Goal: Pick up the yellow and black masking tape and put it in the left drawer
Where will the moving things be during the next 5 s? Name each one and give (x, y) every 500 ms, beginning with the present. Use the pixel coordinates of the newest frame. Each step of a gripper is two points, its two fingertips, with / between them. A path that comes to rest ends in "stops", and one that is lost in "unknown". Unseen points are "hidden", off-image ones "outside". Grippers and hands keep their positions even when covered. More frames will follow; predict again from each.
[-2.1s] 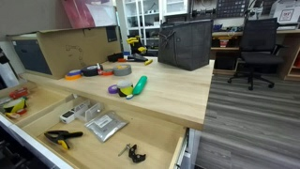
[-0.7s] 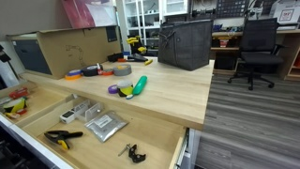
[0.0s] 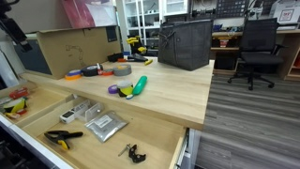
gripper: (30, 50)/(20, 43) (55, 51)/(47, 45) (74, 54)/(68, 48) (89, 59)/(85, 53) (100, 65)/(98, 58) (102, 66)/(100, 59) (104, 84)/(106, 77) (111, 89)/(115, 81) (117, 89)/(121, 82) (121, 89)/(123, 82) (122, 93)/(123, 89)

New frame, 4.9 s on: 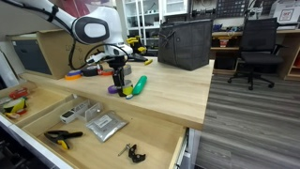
yellow and black tape roll: (125, 88) (125, 86) (122, 79) (105, 70) (87, 68) (65, 74) (48, 79) (46, 81) (42, 83) (33, 88) (25, 92)
gripper: (122, 92)/(123, 87) (123, 92)/(123, 91) (123, 81)/(123, 80) (109, 68)/(109, 67) (87, 71)/(87, 70) (67, 76)/(67, 76) (43, 82)/(43, 82) (43, 82)/(43, 82) (44, 84)/(44, 84) (31, 86)/(30, 86) (30, 93)/(30, 93)

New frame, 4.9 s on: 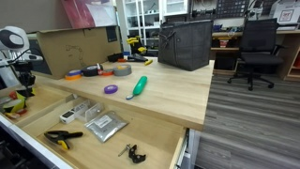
yellow and black tape roll: (26, 92) (22, 95) (17, 99) (18, 103) (21, 106) (24, 108) (27, 108) (28, 108) (25, 111) stops
gripper: (30, 92)/(30, 92) (24, 99)/(23, 99) (22, 99)/(22, 99) (26, 99)/(25, 100) (25, 105)/(24, 105) (28, 107)/(28, 107) (31, 107)/(31, 107) (30, 109)/(30, 109) (28, 114)/(27, 113) (26, 115)/(22, 113) (18, 106)/(12, 103)

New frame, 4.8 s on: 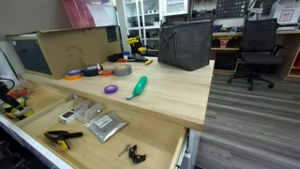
gripper: (22, 109)/(16, 107) (16, 107)/(10, 103) (26, 104)/(23, 99) (33, 96)/(31, 90) (34, 82)/(27, 78) (32, 69)/(20, 68) (36, 64)/(25, 62) (36, 65)/(26, 63) (47, 68)/(38, 66) (63, 61)/(55, 59) (64, 49)/(54, 48)

